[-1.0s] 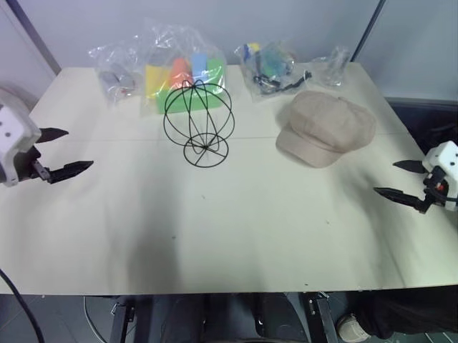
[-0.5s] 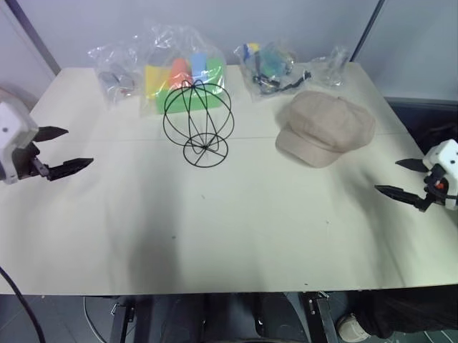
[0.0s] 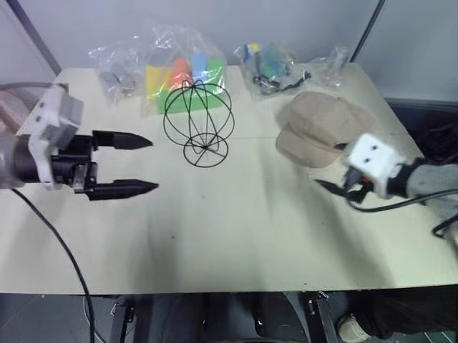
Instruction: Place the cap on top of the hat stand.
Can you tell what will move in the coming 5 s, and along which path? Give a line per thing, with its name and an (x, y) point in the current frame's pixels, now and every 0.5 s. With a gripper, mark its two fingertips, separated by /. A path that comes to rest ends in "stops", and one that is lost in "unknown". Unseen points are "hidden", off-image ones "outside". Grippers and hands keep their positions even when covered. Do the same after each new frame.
beige cap: (326, 128) (326, 128) (326, 129) (327, 129) (270, 68) (178, 103) (175, 121) (180, 126) (184, 126) (186, 124) (182, 122)
left gripper: (153, 144)/(159, 185) (192, 154)/(193, 194) (192, 144)/(195, 184) (187, 137)/(192, 177) (108, 100)/(133, 130) (89, 107)/(117, 133) (117, 119)/(141, 149) (145, 129)/(165, 164) (159, 136)/(175, 176) (211, 154)/(213, 191) (215, 168)/(214, 171)
right gripper: (333, 146)/(313, 180) (301, 145)/(284, 173) (298, 125)/(292, 154) (297, 136)/(296, 141) (260, 78)/(259, 82) (176, 125)/(177, 128) (181, 148)/(182, 156) (204, 148)/(206, 177) (253, 161)/(249, 199) (298, 136)/(298, 181) (304, 122)/(302, 164)

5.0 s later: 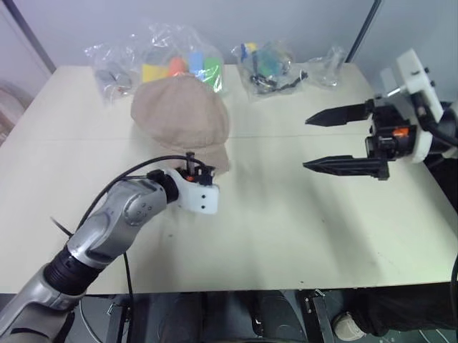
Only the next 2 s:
left gripper: (215, 168)/(214, 171) (196, 156)/(195, 164) (192, 160)/(190, 167) (179, 164)/(180, 173) (161, 163)/(173, 194)
right gripper: (304, 122)/(302, 164) (308, 119)/(302, 159) (307, 122)/(301, 161) (306, 116)/(301, 155) (311, 114)/(306, 152)

